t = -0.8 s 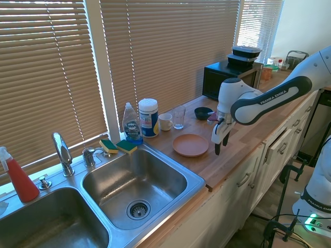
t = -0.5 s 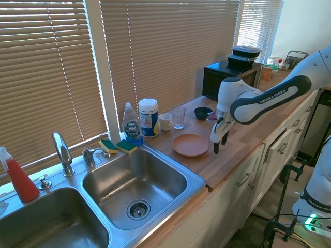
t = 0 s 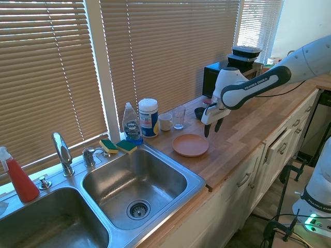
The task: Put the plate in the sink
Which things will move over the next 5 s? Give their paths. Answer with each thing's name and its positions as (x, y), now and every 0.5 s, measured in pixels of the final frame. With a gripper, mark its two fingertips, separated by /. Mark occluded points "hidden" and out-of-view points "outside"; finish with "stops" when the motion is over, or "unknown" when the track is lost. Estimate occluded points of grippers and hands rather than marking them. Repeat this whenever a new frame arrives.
terracotta plate: (190, 145) (190, 145) (190, 145) (190, 145) (190, 145) (187, 145) (186, 145) (179, 143) (164, 155) (144, 172) (137, 191)
gripper: (216, 134)/(207, 139) (205, 136)/(196, 139) (202, 140)/(192, 142) (200, 140)/(192, 142) (198, 140)/(194, 141) (196, 141)/(196, 141) (196, 141)/(196, 141) (190, 136)/(190, 136) (174, 145)/(174, 145) (156, 159)/(156, 159) (147, 177)/(147, 177)

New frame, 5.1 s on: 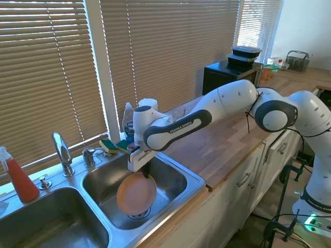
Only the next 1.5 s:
terracotta plate: (137, 194) (138, 203) (138, 206) (139, 206)
gripper: (147, 179)/(147, 179) (147, 190)/(147, 190) (147, 187)/(146, 189) (145, 172)/(139, 178)

